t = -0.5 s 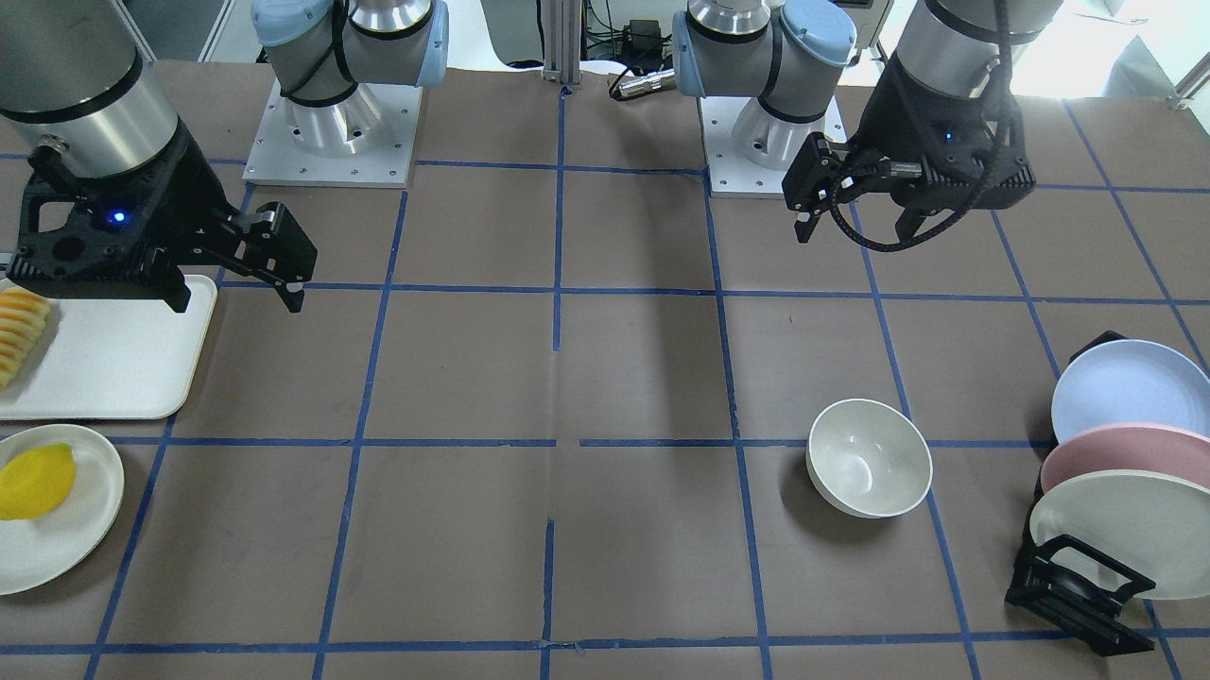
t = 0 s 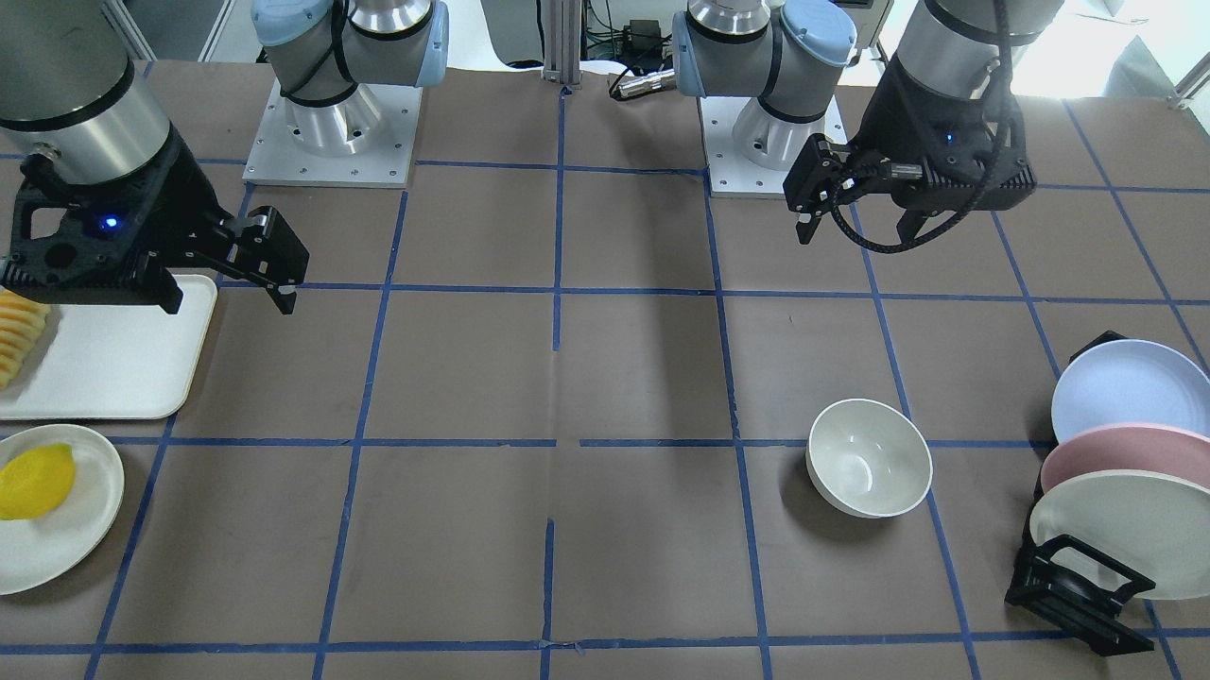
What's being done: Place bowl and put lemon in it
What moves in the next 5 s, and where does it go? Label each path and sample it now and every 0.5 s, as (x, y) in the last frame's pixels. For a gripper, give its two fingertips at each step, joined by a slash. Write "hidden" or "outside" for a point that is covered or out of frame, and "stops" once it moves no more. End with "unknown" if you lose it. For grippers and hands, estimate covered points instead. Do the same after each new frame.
white bowl: (868, 459) (868, 459) (868, 459) (868, 459) (868, 459) (861, 458) (767, 451) (672, 443) (580, 436) (562, 436) (560, 439)
yellow lemon: (34, 482) (34, 482) (34, 482) (28, 483) (22, 484) (24, 484) (120, 455) (217, 427) (312, 400) (378, 408) (446, 422)
robot's left gripper: (896, 237)/(805, 238) (903, 248)/(812, 245) (970, 384)/(887, 382) (964, 473)/(893, 470) (936, 479)/(875, 473) (918, 477)/(890, 475) (905, 470)/(905, 470) (785, 458)/(785, 458) (639, 447)/(639, 447) (616, 445)/(612, 445) (690, 456)/(629, 451)
robot's right gripper: (294, 309)/(190, 310) (148, 356)/(43, 357) (27, 422)/outside (58, 473)/outside (95, 476)/(21, 486) (67, 474)/(16, 480) (70, 443)/(12, 451) (234, 413)/(175, 418) (361, 394)/(304, 394) (407, 398)/(352, 398) (435, 400)/(381, 400)

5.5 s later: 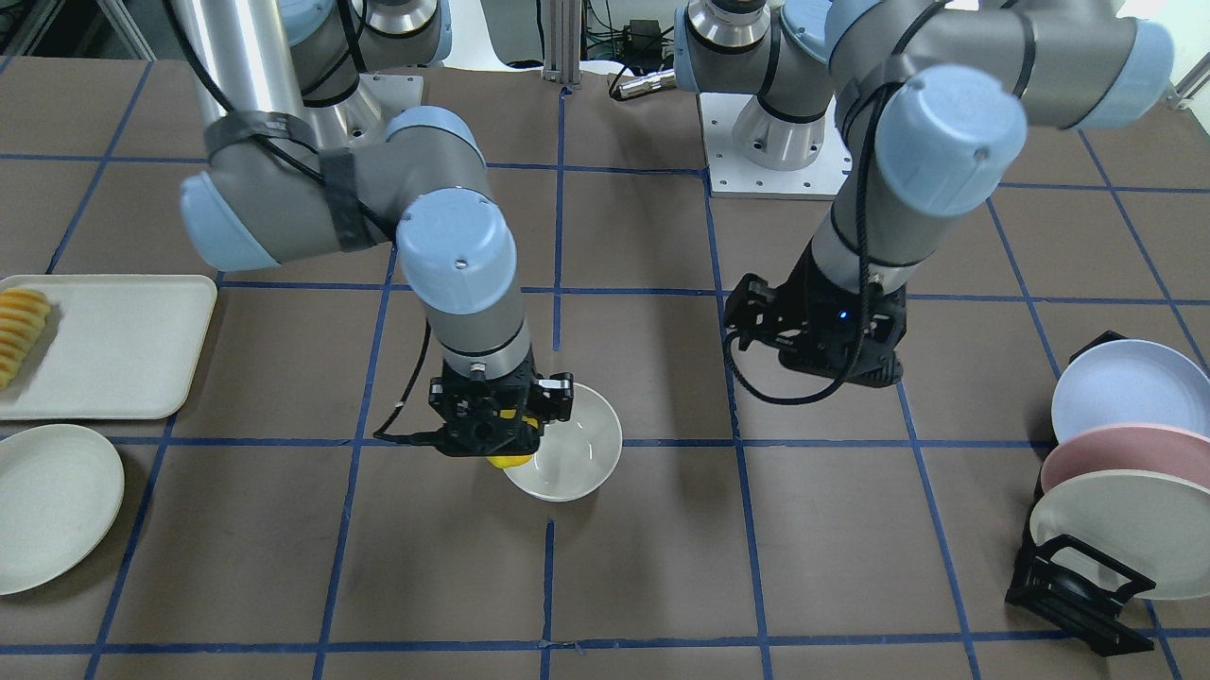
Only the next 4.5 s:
yellow lemon: (510, 436) (528, 442) (545, 447) (558, 451) stops
robot's left gripper: (826, 364)/(743, 348) (872, 324)/(786, 305) (880, 321)/(792, 304) stops
robot's right gripper: (536, 426)/(486, 428) (583, 427)/(537, 431) (593, 432)/(533, 439) (551, 400)/(473, 405) (390, 287)/(298, 278) (379, 247)/(286, 237) stops

